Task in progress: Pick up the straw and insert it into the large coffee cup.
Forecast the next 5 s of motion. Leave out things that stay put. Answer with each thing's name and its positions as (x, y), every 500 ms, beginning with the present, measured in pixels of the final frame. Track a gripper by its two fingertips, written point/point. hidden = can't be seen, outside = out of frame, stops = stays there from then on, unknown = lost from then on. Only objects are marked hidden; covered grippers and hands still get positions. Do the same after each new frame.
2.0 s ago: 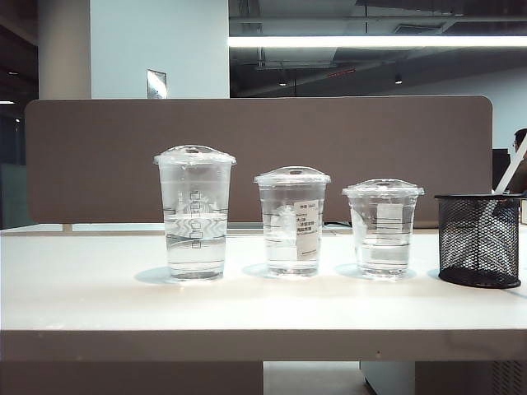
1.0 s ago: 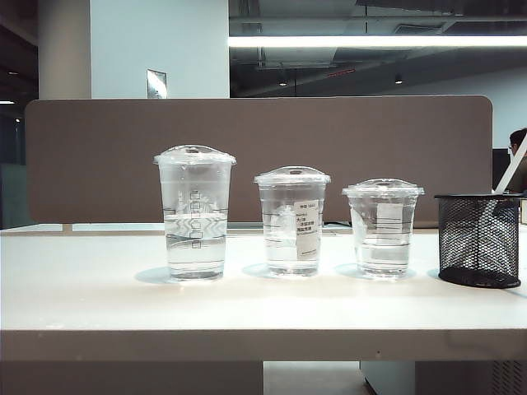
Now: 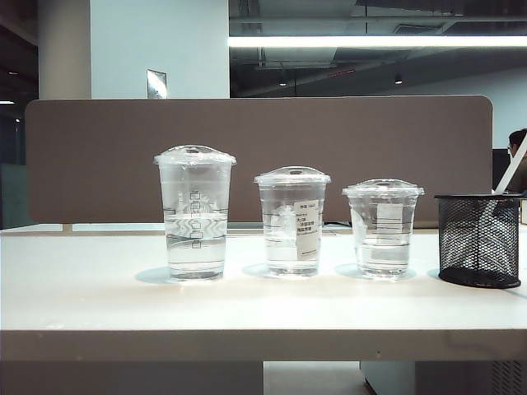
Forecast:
robot's right gripper: outside outside outside outside outside outside outside outside outside outside (510, 190)/outside

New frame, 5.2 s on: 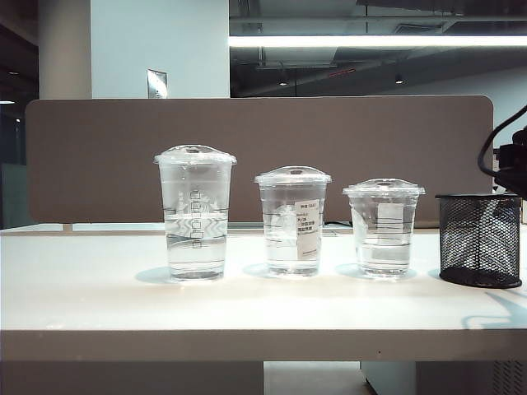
white plastic straw: (503, 184) (486, 145) (442, 65) (293, 44) (228, 76) (199, 134) (190, 187) stops
black mesh pen holder: (479, 240) (470, 239) (451, 236) stops
robot's left gripper: outside outside outside outside outside outside outside outside (6, 85)/(6, 85) outside outside
robot's right gripper: (496, 182)/outside (496, 156)/(500, 156) (452, 16)/(455, 17) outside outside (195, 66)/(198, 67) outside outside outside outside (454, 132)/(455, 133)

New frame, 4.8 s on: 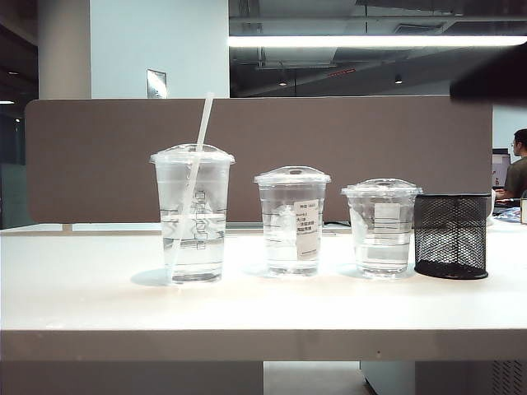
robot's right gripper: (453, 86)/(454, 86) (471, 208)/(471, 208) (493, 256)/(494, 256) (504, 256)/(505, 256) stops

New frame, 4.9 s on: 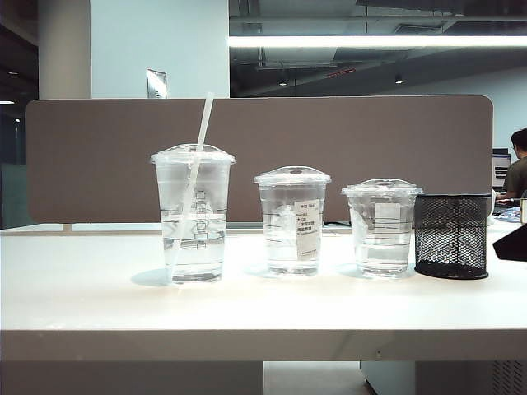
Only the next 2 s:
robot's right gripper: (504, 253)/(505, 253) outside outside outside outside

